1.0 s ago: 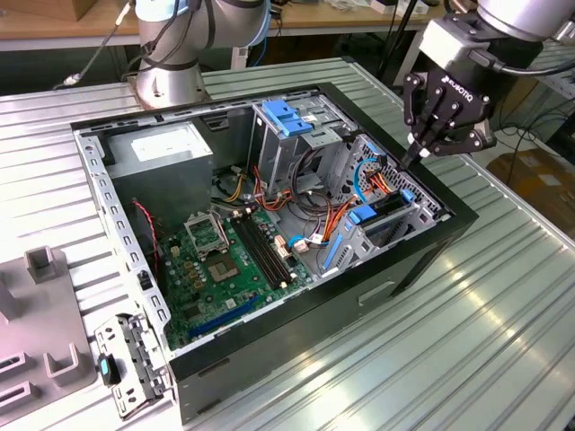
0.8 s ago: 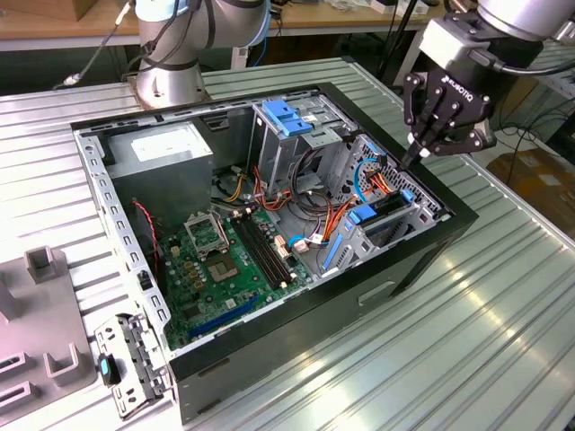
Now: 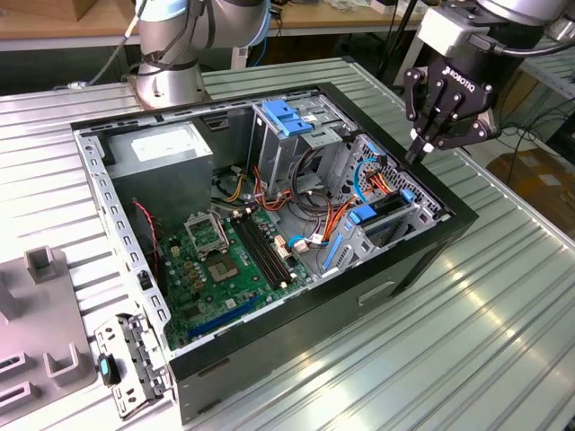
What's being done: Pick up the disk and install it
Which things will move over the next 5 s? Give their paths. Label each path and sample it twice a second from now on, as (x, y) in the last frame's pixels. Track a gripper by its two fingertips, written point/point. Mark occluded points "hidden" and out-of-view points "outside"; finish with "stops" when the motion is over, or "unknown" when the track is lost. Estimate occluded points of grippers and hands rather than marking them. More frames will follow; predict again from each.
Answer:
gripper: (416, 157)/(416, 157) (411, 156)/(411, 156) (401, 153)/(401, 153) (391, 151)/(392, 152) (385, 150)/(385, 150) (388, 154)/(391, 157) (387, 155)/(395, 161) (383, 159)/(391, 165) (384, 163)/(387, 166) (384, 164)/(387, 166) (387, 168)/(390, 170)

